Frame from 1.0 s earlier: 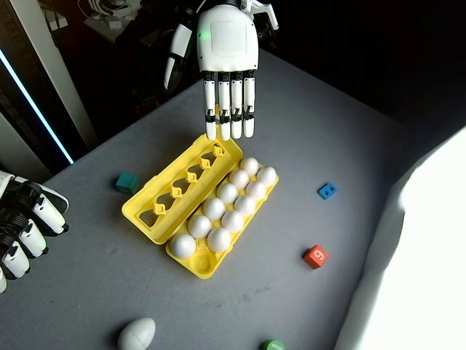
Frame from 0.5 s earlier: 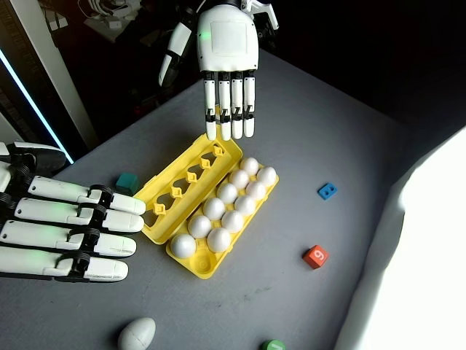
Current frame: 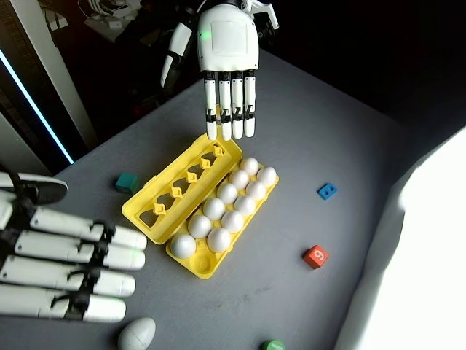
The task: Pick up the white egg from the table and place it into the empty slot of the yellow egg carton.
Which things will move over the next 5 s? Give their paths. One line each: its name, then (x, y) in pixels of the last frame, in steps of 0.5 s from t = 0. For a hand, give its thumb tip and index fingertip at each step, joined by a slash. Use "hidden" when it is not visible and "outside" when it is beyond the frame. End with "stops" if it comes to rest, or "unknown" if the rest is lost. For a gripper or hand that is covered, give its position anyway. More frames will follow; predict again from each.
left robot hand: (66, 190)/(146, 241) (87, 230)/(151, 277) (108, 270)/(157, 313) (129, 310)/(163, 349) (129, 315)/(159, 349) (128, 319)/(155, 347) (126, 322)/(151, 346) (151, 289)/(178, 311) (176, 255)/(205, 276) (199, 222)/(226, 240) (189, 244)/(216, 264)

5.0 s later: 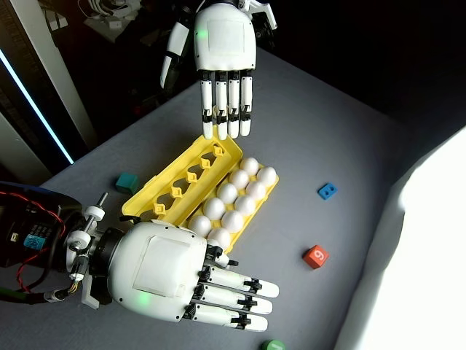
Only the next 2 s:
left robot hand: (189, 244)/(216, 264) (196, 233)/(227, 263) (174, 230)/(205, 266) (133, 231)/(163, 271) (92, 233)/(121, 276)

